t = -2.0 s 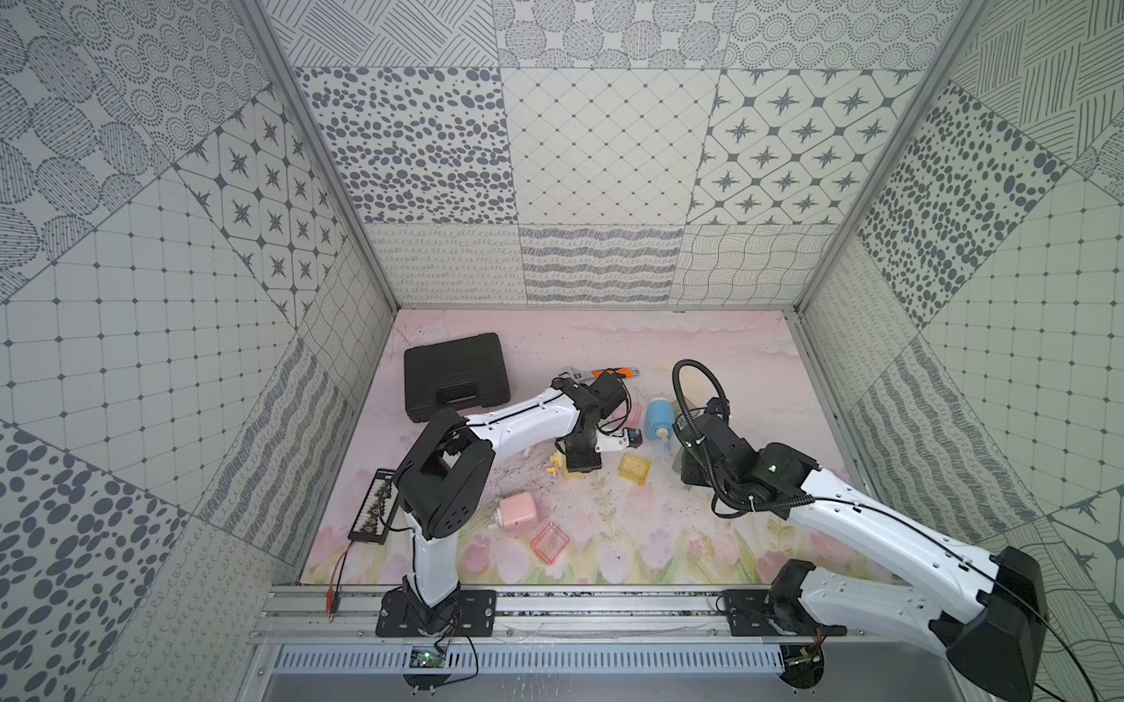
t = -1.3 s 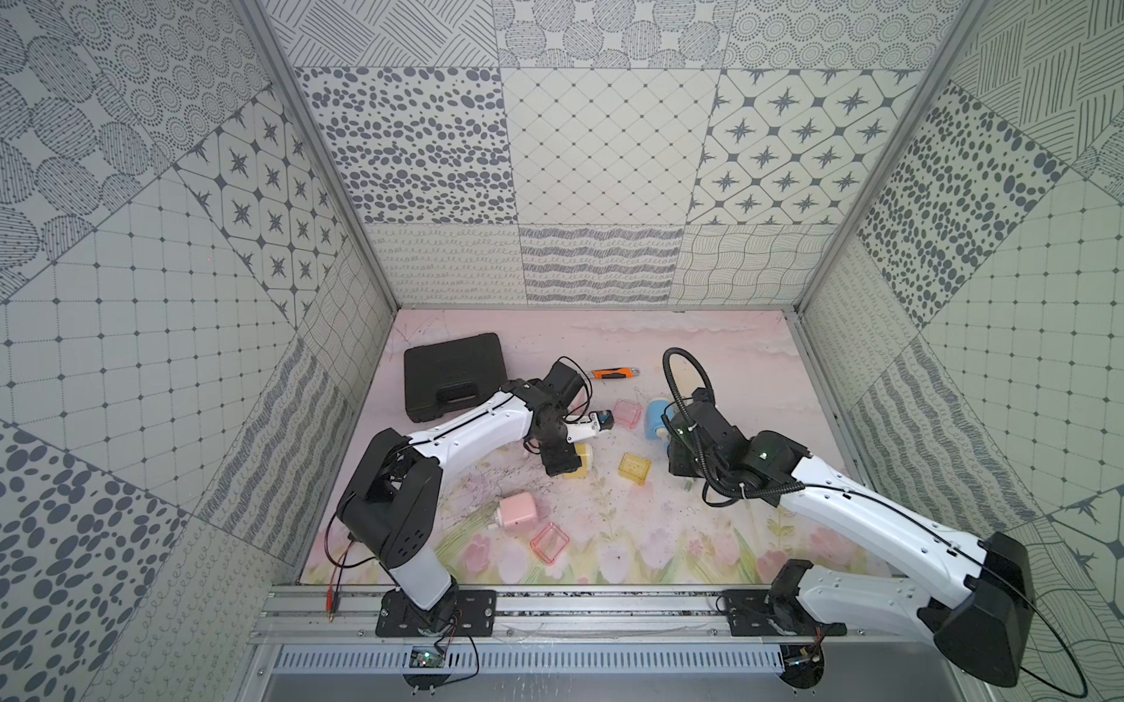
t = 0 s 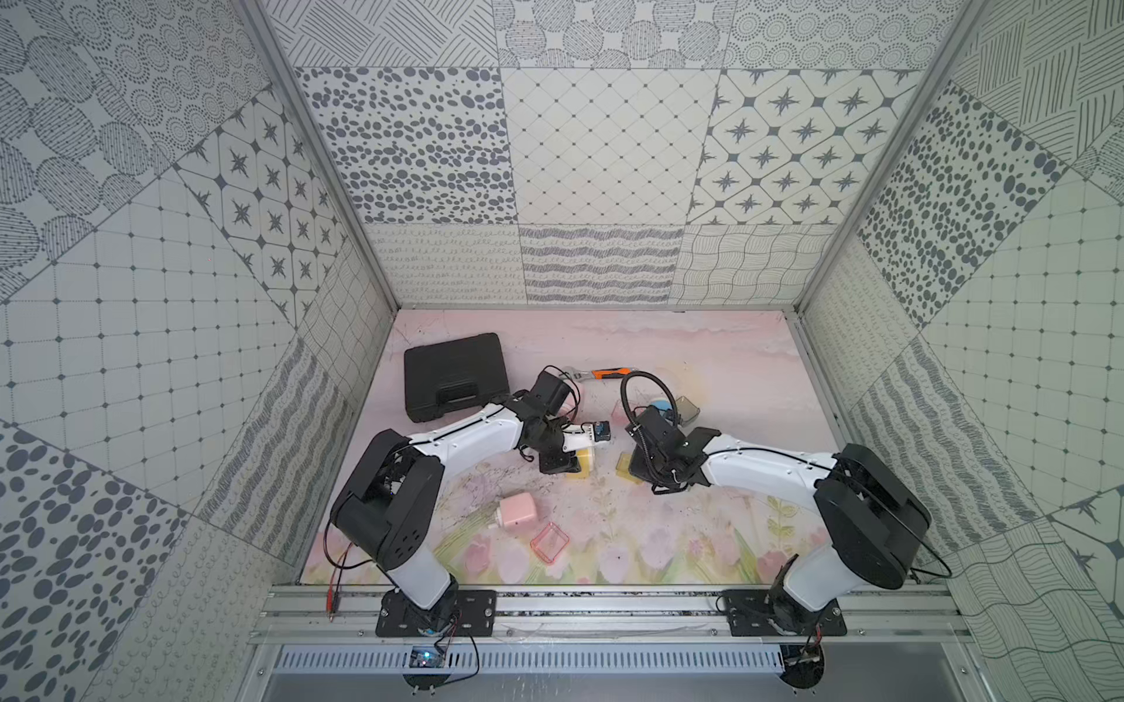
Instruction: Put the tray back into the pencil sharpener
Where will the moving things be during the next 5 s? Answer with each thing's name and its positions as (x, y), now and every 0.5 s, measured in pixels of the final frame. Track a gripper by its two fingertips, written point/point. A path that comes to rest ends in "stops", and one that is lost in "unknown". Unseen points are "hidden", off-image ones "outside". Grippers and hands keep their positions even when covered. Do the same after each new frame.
yellow pencil sharpener: (574, 460) (578, 465) (580, 471) (581, 472) (583, 471) (583, 470) (583, 470) (583, 470) (584, 467) (576, 441) (561, 400)
clear yellow tray: (629, 465) (620, 467) (609, 471) (608, 473) (607, 475) (605, 474) (604, 473) (600, 471) (595, 467) hidden hidden
robot's left gripper: (577, 450)/(579, 471) (582, 456)/(582, 477) (583, 462)/(583, 482) (586, 462)/(584, 483) (588, 462)/(585, 483) (588, 459)/(586, 480) (588, 458)/(586, 479) (588, 458)/(587, 479) (588, 458)/(587, 478) (585, 425)/(592, 446) (556, 369)/(574, 381)
robot's right gripper: (640, 467)/(645, 469) (627, 470)/(630, 471) (612, 473)/(617, 474) (614, 476)/(618, 476) (612, 475)/(617, 476) (604, 470)/(610, 472) (623, 467)/(627, 469) (607, 476)/(610, 477) (600, 474)/(604, 476) (635, 446)/(642, 449) (664, 426)/(672, 430)

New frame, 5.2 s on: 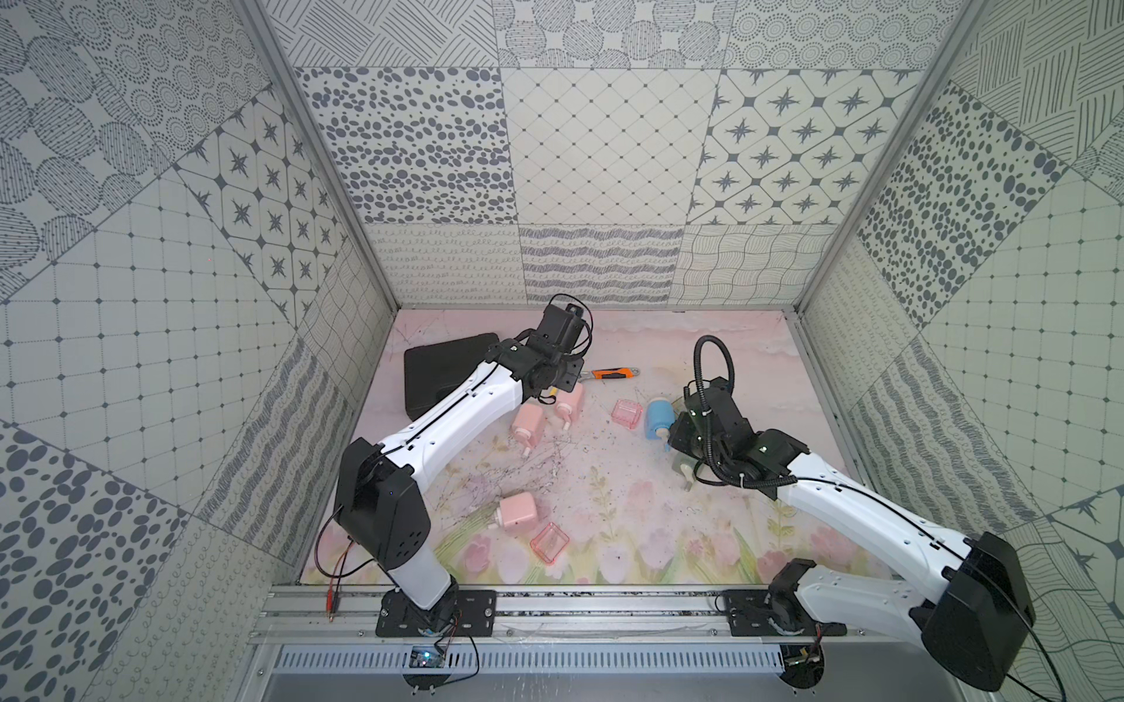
yellow pencil sharpener: (555, 384) (586, 395) (597, 404) stops
robot's left gripper: (550, 359)/(570, 368) (581, 381)/(600, 388) (590, 399)/(609, 403) (595, 401)/(613, 405) (595, 401)/(614, 404) (591, 402)/(609, 406) (587, 401)/(611, 406) (580, 381)/(610, 386) (513, 357)/(540, 355) (488, 357)/(514, 356) (490, 350)/(515, 350)
robot's right gripper: (670, 427)/(678, 431) (685, 434)/(693, 438) (689, 440)/(697, 444) (690, 442)/(699, 446) (690, 443)/(701, 448) (689, 442)/(701, 447) (690, 441)/(704, 447) (680, 428)/(697, 431) (637, 386)/(652, 377) (626, 397)/(636, 384) (626, 406)/(633, 395)

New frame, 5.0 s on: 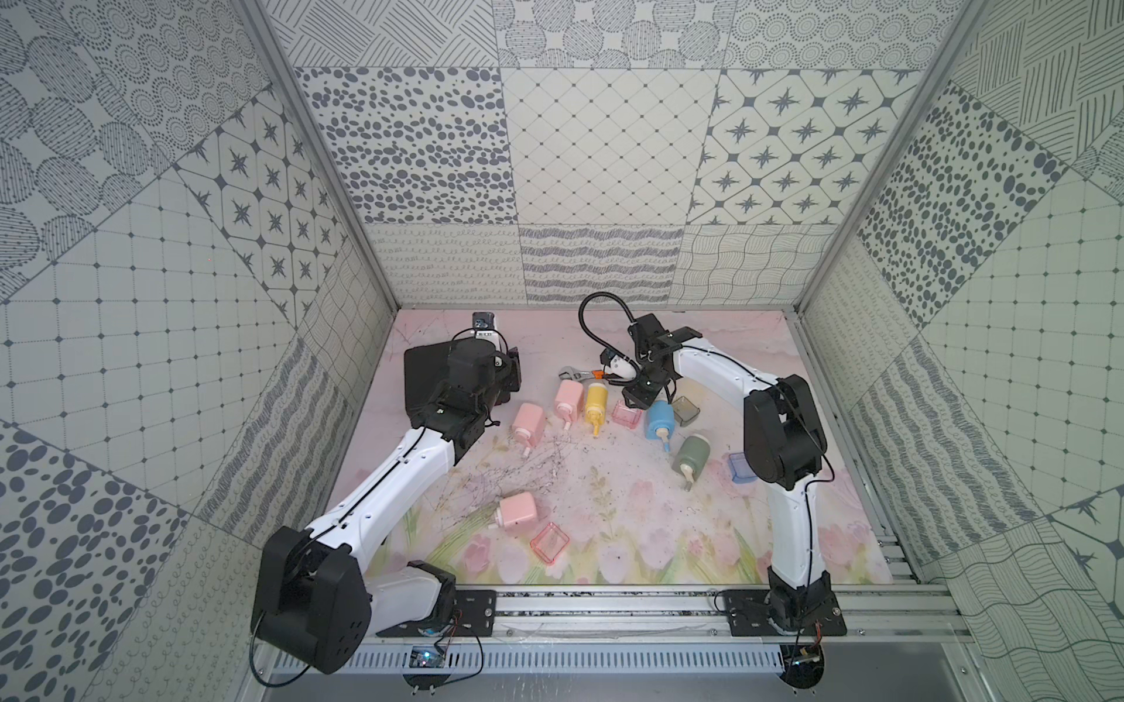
clear pink tray: (627, 414) (627, 414) (627, 412) (627, 405) (624, 429) (625, 501) stops
robot's left gripper: (490, 351)/(515, 351) (488, 349)/(512, 349) (488, 346)/(512, 347) (481, 350)/(507, 350) (477, 371)/(503, 370) (476, 389)/(501, 388) (486, 393)/(512, 397) (507, 396)/(536, 408) (510, 406)/(543, 422) (519, 417)/(543, 428) (519, 418)/(538, 430)
robot's right gripper: (626, 405)/(633, 395) (622, 409)/(627, 401) (626, 406)/(627, 404) (629, 394)/(629, 394) (608, 449)/(608, 449) (619, 494)/(619, 494) (616, 492)/(617, 479) (588, 453)/(603, 437) (624, 437)/(645, 434) (630, 444)/(651, 442) (636, 449)/(657, 450)

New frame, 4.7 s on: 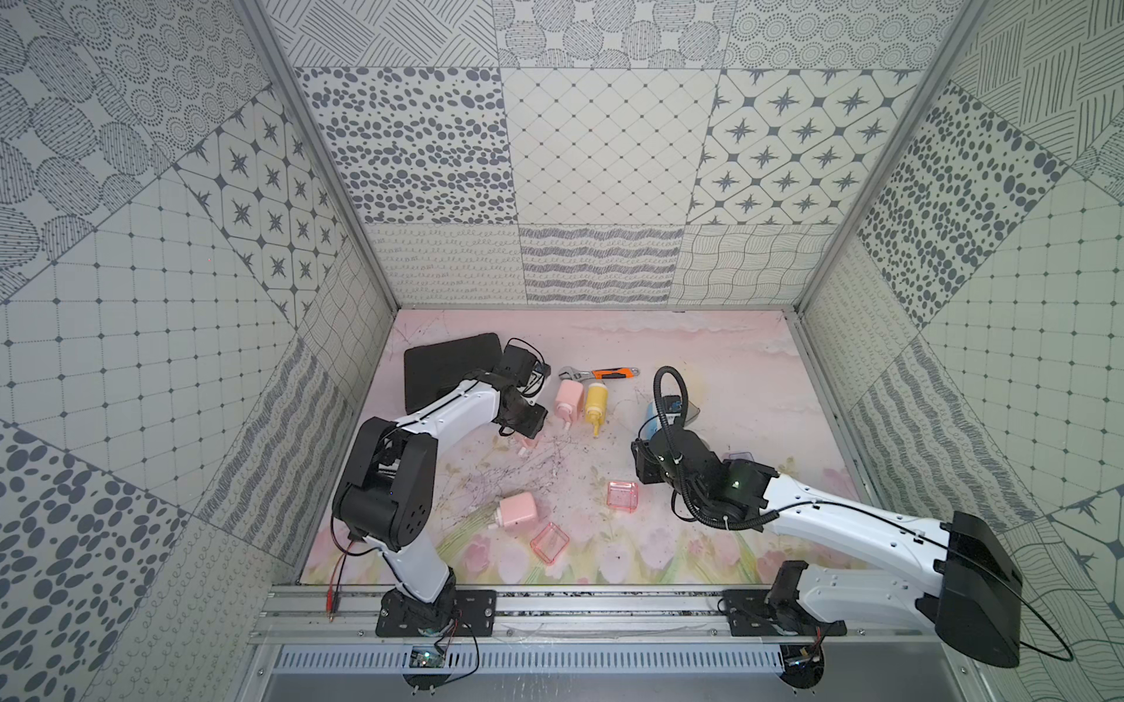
pink pencil sharpener: (529, 423) (538, 442) (567, 470) (584, 491) (589, 491) (589, 490) (588, 490) (588, 489) (588, 487) (588, 485) (584, 465)
clear pink tray: (622, 497) (622, 497) (622, 497) (621, 498) (618, 497) (615, 496) (613, 495) (611, 493) (608, 491) (603, 488) (595, 465)
robot's left gripper: (521, 419)/(540, 428) (532, 426)/(546, 444) (580, 464)/(578, 490) (596, 480)/(589, 505) (599, 478)/(592, 503) (599, 476)/(594, 501) (595, 472)/(591, 498) (596, 471)/(592, 497) (595, 469)/(592, 495) (595, 469)/(592, 495) (590, 455)/(592, 480)
robot's right gripper: (631, 445)/(652, 444) (645, 456)/(665, 461) (635, 480)/(651, 488) (626, 488)/(636, 493) (624, 491)/(631, 495) (627, 496)/(633, 498) (621, 496)/(626, 498) (620, 486)/(630, 490) (631, 494)/(638, 497) (608, 488)/(614, 491) (618, 485)/(626, 489)

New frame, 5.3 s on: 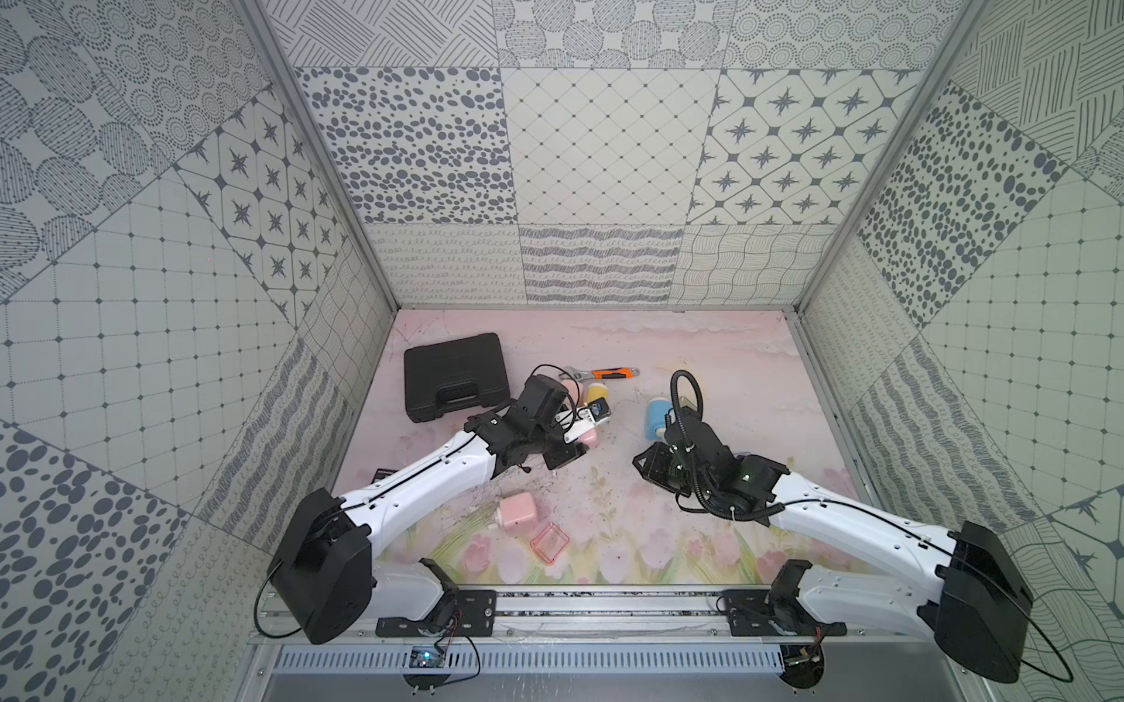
pink pencil sharpener: (580, 441) (539, 412) (528, 400) stops
robot's left gripper: (575, 424)/(585, 447) (513, 393)/(536, 402) (513, 390)/(536, 394) (520, 399)/(542, 403) (520, 399)/(547, 404) (508, 377)/(540, 383) (485, 366)/(523, 376) (500, 367)/(534, 380) (513, 365)/(543, 379) stops
robot's right gripper: (633, 461)/(642, 465) (624, 448)/(635, 452) (630, 441)/(640, 445) (633, 444)/(643, 448) (633, 444)/(646, 449) (641, 440)/(654, 444) (701, 420)/(715, 429) (718, 419)/(733, 429) (692, 417)/(705, 427) (686, 411)/(695, 417) (690, 412)/(694, 415)

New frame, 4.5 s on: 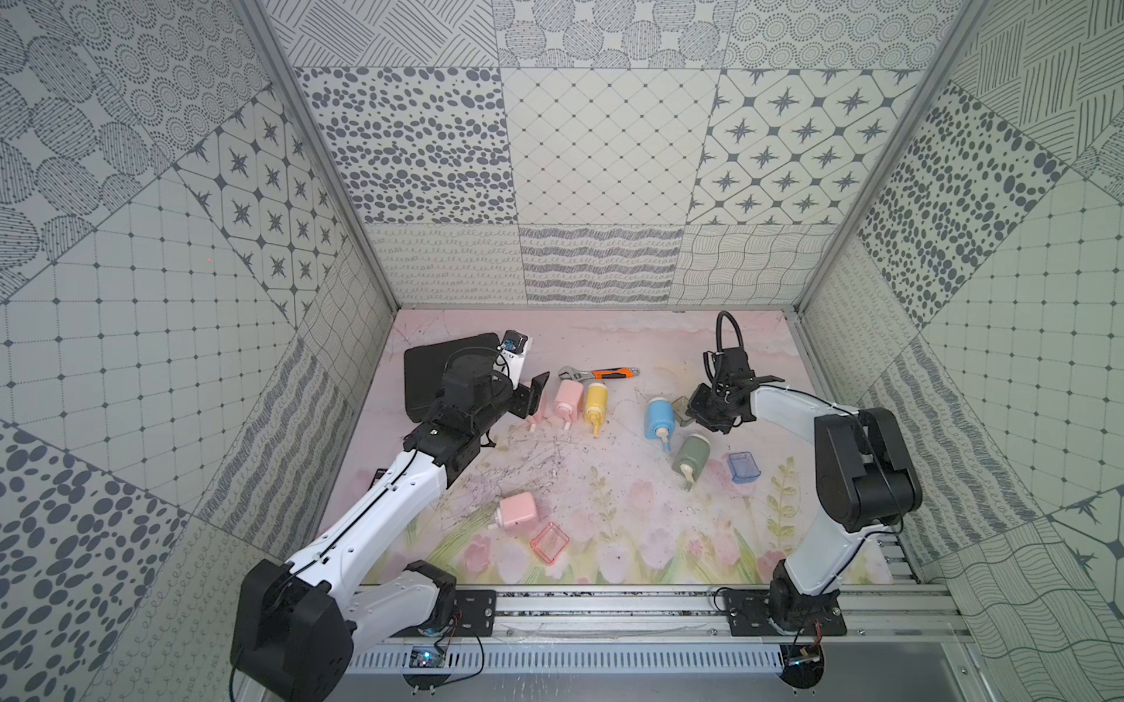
clear grey tray: (685, 409) (684, 409) (684, 407) (694, 391) (647, 445) (638, 482) (643, 495) stops
robot's left gripper: (517, 360)/(546, 374) (517, 360)/(545, 373) (514, 361)/(543, 375) (513, 368)/(541, 381) (513, 367)/(541, 379) (504, 371)/(533, 379) (500, 375)/(529, 382) (498, 368)/(527, 374) (600, 396)/(628, 417) (678, 432)/(706, 461) (689, 436)/(720, 466)
robot's right gripper: (686, 411)/(695, 418) (690, 411)/(694, 414) (692, 415)/(693, 415) (705, 396)/(705, 396) (669, 432)/(670, 432) (641, 498)/(642, 498) (658, 494)/(659, 494) (650, 488)/(666, 490) (728, 429)/(748, 440) (778, 427)/(807, 445) (791, 430)/(823, 448)

